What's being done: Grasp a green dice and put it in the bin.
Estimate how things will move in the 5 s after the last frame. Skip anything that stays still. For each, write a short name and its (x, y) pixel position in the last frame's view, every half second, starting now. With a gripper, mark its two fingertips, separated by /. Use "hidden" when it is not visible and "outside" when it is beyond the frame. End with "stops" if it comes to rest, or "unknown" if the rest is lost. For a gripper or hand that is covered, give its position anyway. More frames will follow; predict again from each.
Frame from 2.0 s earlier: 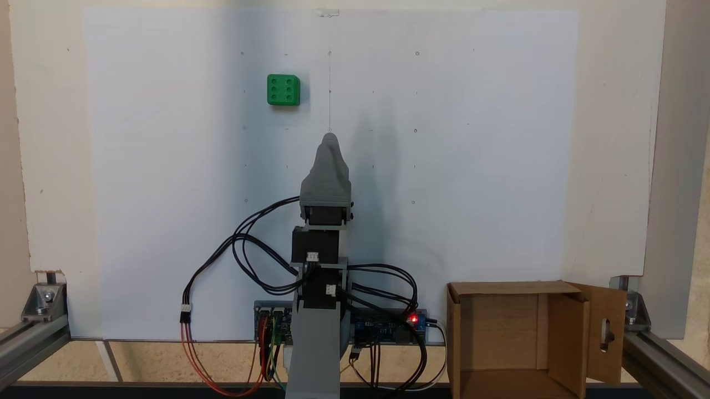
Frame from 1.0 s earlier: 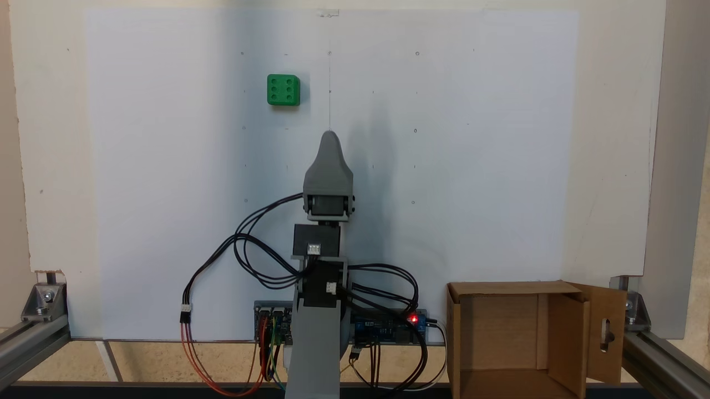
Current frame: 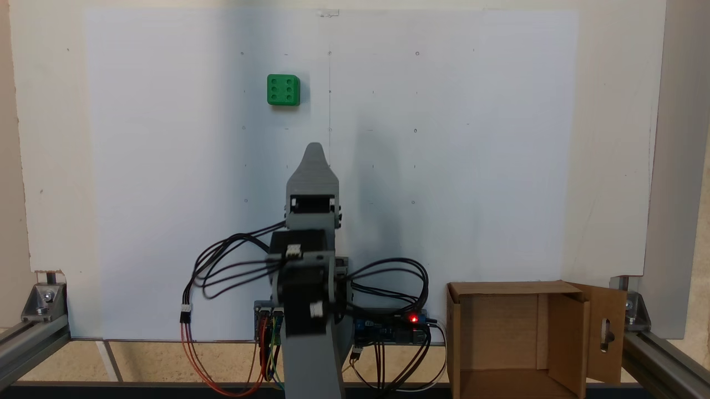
gripper: (304, 119)/(308, 156) (282, 66)/(284, 113) (262, 21)/(265, 71) (255, 17)/(258, 67) (258, 18)/(258, 67) (262, 14)/(260, 64) (264, 18)/(263, 66) (269, 23)/(267, 70) (273, 27)/(271, 73) stops

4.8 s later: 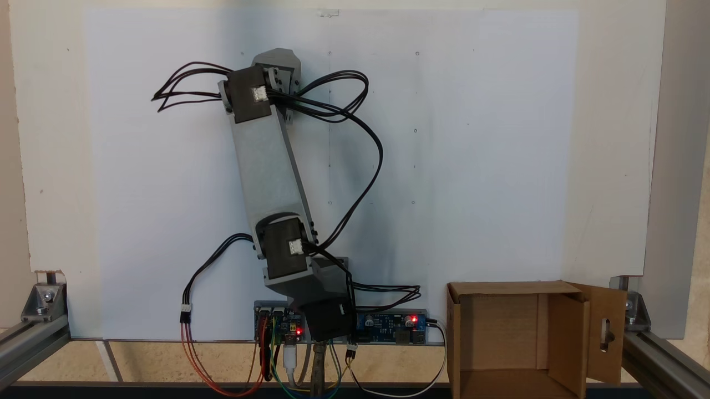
green dice: hidden hidden hidden hidden hidden hidden (499, 278) (515, 307) (530, 329) stops
gripper: (276, 29)/(273, 74) (276, 30)/(273, 74) (277, 31)/(275, 73) (281, 31)/(278, 73) (282, 52)/(281, 73) (338, 68)/(328, 90) (535, 197)/(512, 207) (579, 329)/(555, 328) (584, 348)/(553, 345) (671, 328)/(615, 311) (435, 60)/(418, 87)

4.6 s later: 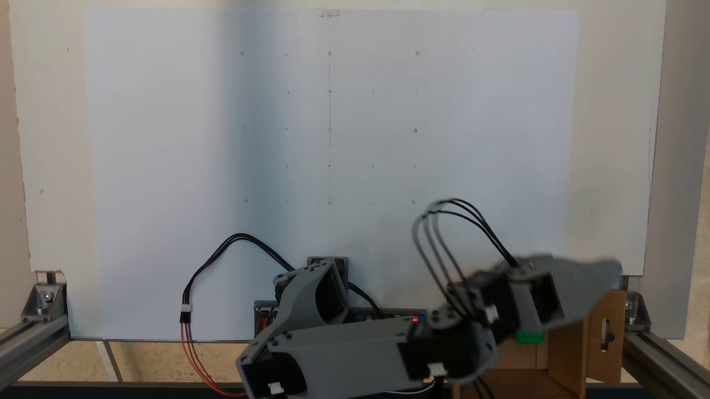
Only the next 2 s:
gripper: (661, 267)/(606, 257) (355, 56)/(353, 85) (329, 100)/(332, 118) (329, 133)/(333, 132) (322, 193)/(328, 166)

